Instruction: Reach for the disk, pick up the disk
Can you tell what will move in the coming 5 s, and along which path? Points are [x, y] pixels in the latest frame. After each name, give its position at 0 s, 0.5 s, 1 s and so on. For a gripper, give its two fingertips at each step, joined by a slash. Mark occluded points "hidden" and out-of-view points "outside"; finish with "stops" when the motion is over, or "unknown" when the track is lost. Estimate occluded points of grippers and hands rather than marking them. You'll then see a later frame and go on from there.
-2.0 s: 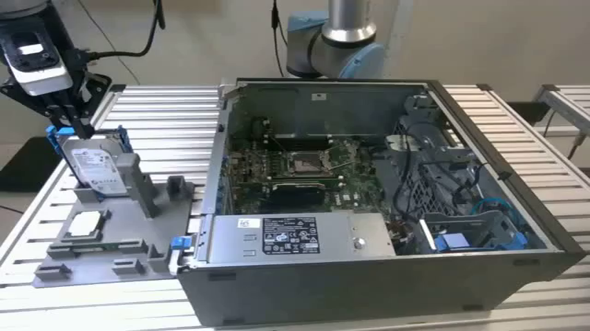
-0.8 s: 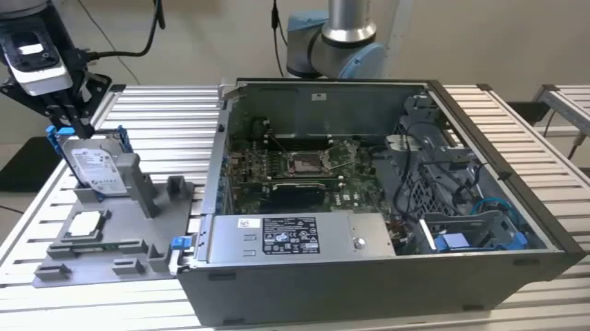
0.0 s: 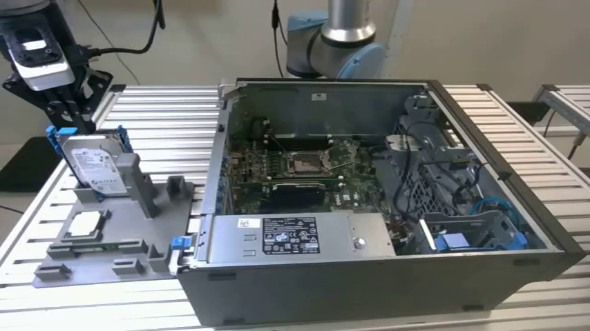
gripper: [99, 139]/[99, 139] [96, 133]/[96, 133] [88, 130]/[88, 130] [79, 130]/[79, 130] [72, 131]/[72, 131] [68, 131]/[68, 131] stops

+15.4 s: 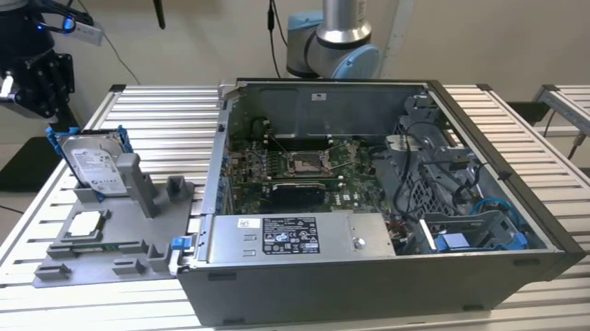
gripper: [79, 110]/[56, 149] [81, 109]/[59, 147] [80, 112]/[59, 150] [79, 117]/[59, 156] [81, 128]/[62, 168] [87, 132]/[69, 172] [89, 134]/[72, 174] [90, 134]/[74, 172] [92, 134]/[76, 172] [91, 136]/[75, 174] [90, 139]/[74, 178]

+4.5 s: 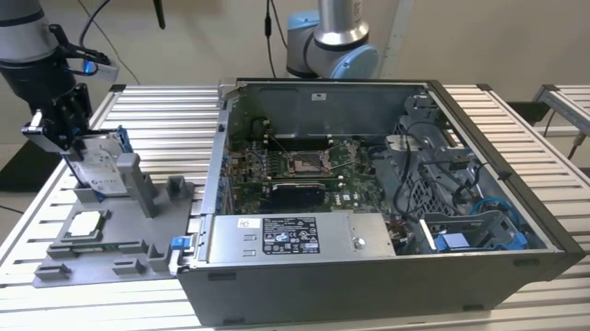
gripper: [91, 136]/[75, 174] [90, 139]/[74, 178] [91, 140]/[75, 178] [92, 141]/[76, 179] [92, 142]/[77, 181] [92, 143]/[78, 182] [93, 144]/[79, 182] [89, 168]/[89, 168] stops

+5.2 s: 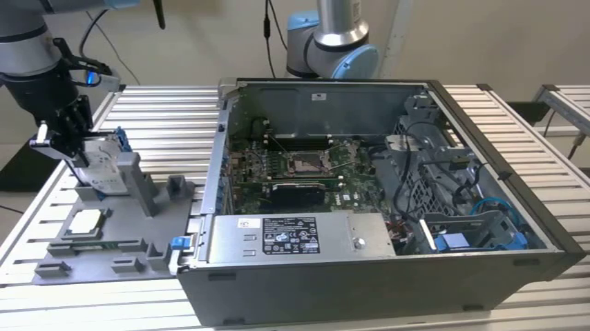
hard disk in blue caddy: [94, 163] [94, 163] [94, 160] [93, 156] [92, 153] [91, 149] [91, 146] [90, 143] [89, 140] [88, 137] [87, 134]
gripper: [89, 168]/[89, 168] [89, 168]/[89, 168] [88, 166]/[88, 166] [85, 162]/[85, 162] [83, 158]/[83, 158] [81, 154]/[81, 154] [79, 150]/[79, 150] [77, 147]/[77, 147] [76, 144]/[76, 144] [74, 142]/[74, 142] [72, 138]/[72, 138]

